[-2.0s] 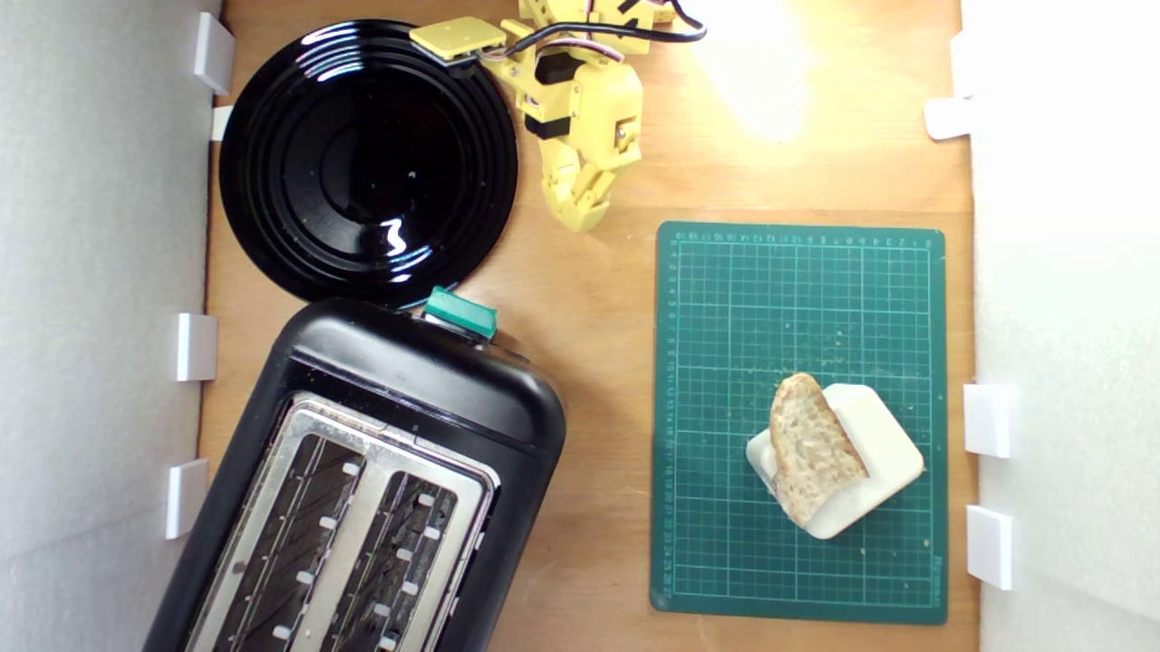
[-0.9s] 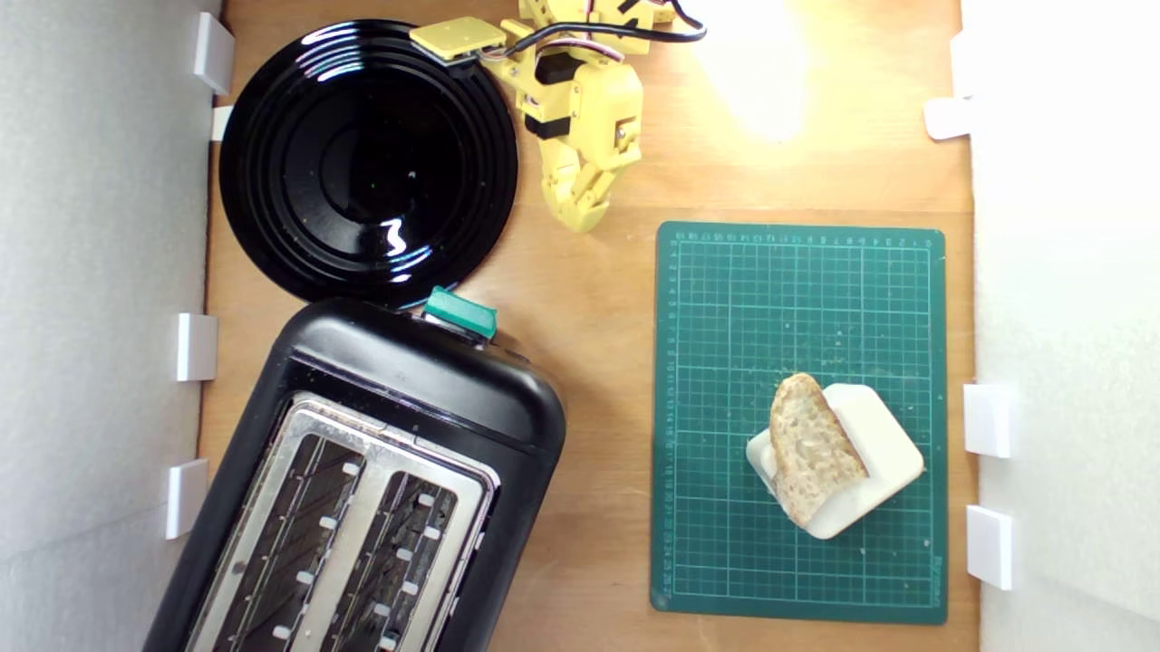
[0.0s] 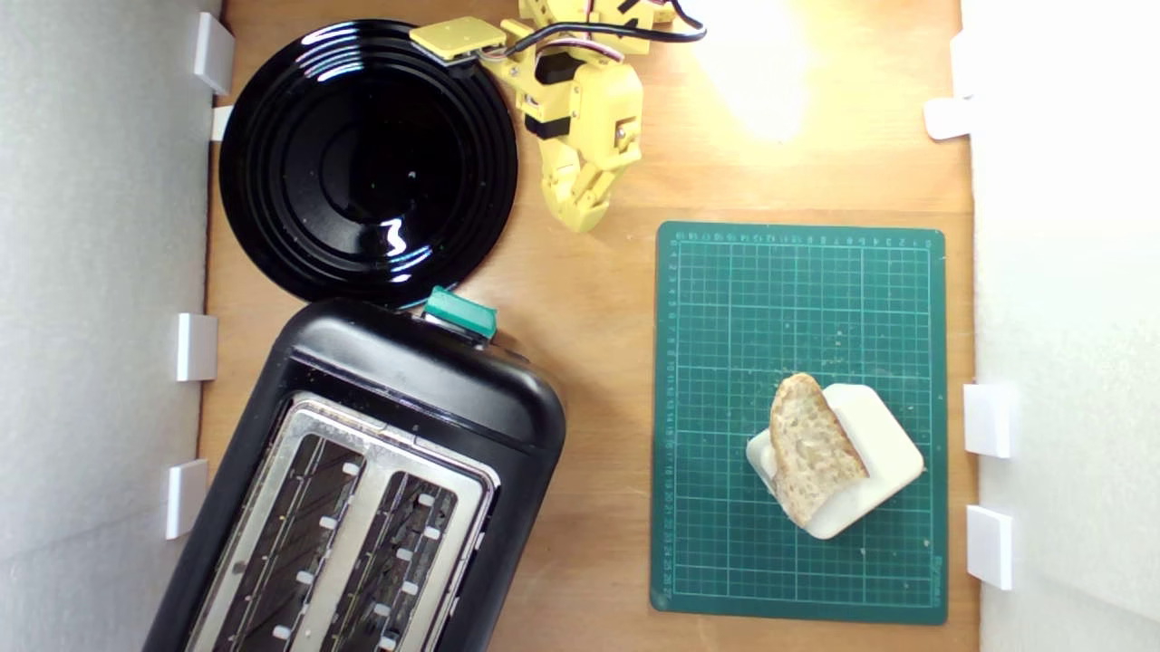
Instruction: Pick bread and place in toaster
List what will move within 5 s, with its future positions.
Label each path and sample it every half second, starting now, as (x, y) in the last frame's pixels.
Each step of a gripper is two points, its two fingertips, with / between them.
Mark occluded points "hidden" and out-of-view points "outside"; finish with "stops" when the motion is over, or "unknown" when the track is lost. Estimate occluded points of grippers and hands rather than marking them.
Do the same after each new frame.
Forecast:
robot's right gripper: (569, 223)/(568, 222) (569, 223)/(568, 222) (569, 223)/(568, 222) (577, 224)/(576, 222) (581, 246)/(579, 244) (671, 269)/(670, 268) (719, 315)/(718, 314) (691, 302)/(691, 301) (701, 282)/(700, 282) (704, 263)/(703, 263) (724, 254)/(723, 254)

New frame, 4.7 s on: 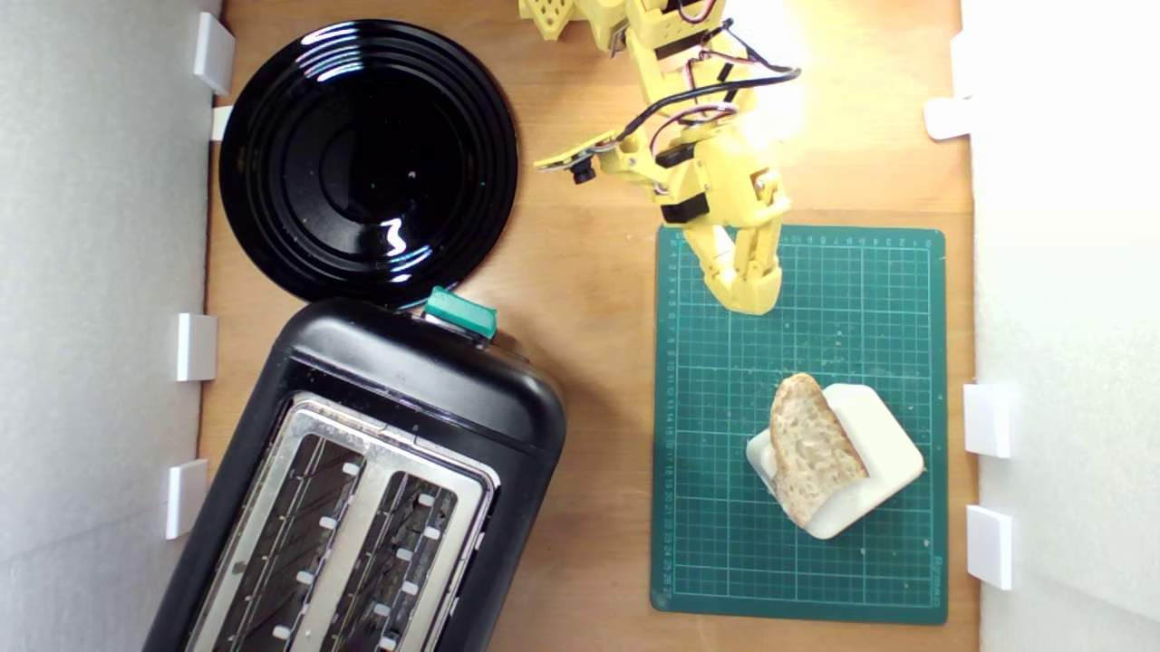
robot's right gripper: (726, 257)/(725, 258) (725, 256)/(724, 256) (733, 258)/(732, 258) (735, 289)/(726, 288) (744, 311)/(727, 308) (755, 337)/(726, 328) (772, 364)/(742, 356) (787, 380)/(757, 374) (805, 390)/(774, 386) (812, 401)/(779, 398) (814, 403)/(781, 401)

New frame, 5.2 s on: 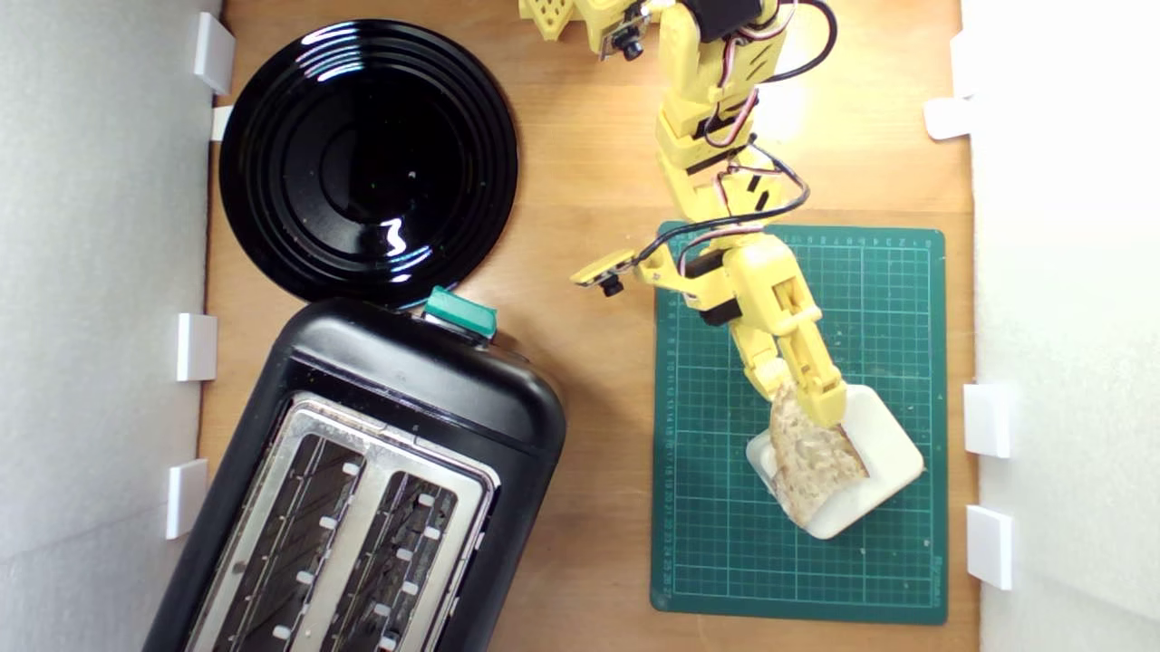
slice of bread: (814, 451) (815, 454) (831, 473) (840, 514) (815, 550) (763, 516) (648, 447) (521, 388) (402, 377) (323, 400) (299, 425)
robot's right gripper: (809, 401)/(780, 398) (796, 389)/(780, 388) (792, 382)/(782, 382) (807, 417)/(799, 425) (778, 446)/(767, 462) (791, 456)/(760, 457) (684, 424)/(642, 415) (538, 325)/(499, 309) (442, 327)/(405, 304) (384, 349)/(352, 321) (329, 379)/(298, 350)

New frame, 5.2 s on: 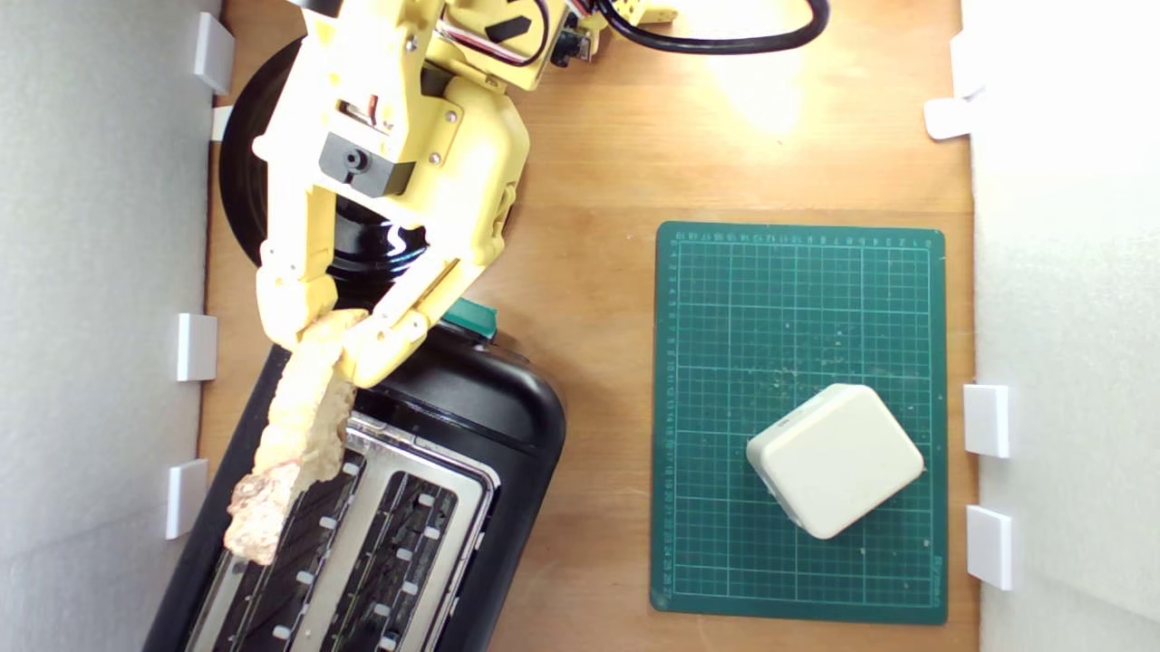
slice of bread: (297, 435) (310, 443) (295, 454) (287, 465) (290, 475) (294, 484) (291, 497) (286, 505) (312, 520) stops
robot's right gripper: (339, 398)/(307, 369) (348, 409)/(313, 382) (346, 414)/(313, 391) (291, 436)/(263, 409) (302, 453)/(275, 425) (326, 464)/(299, 437) (328, 476)/(302, 450) (329, 481)/(303, 455) (345, 508)/(297, 457) (368, 485)/(315, 432) (593, 343)/(533, 318)

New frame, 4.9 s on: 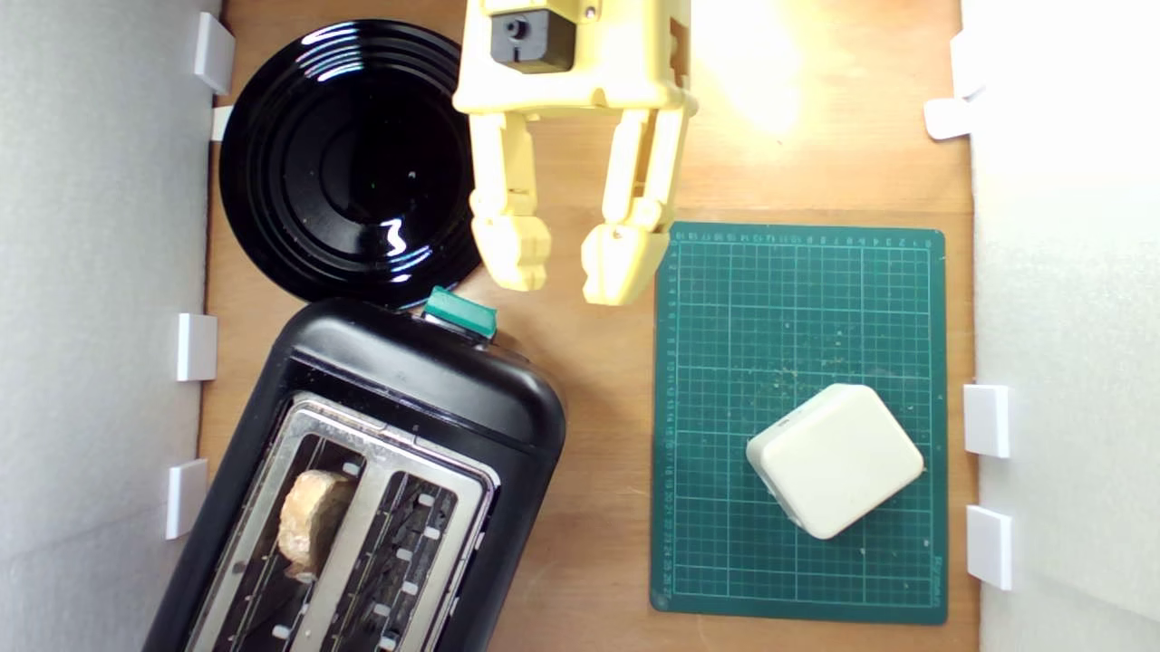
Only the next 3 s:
robot's right gripper: (571, 359)/(509, 332) (656, 285)/(630, 277) (640, 264)/(632, 261) (635, 255)/(631, 254) stops

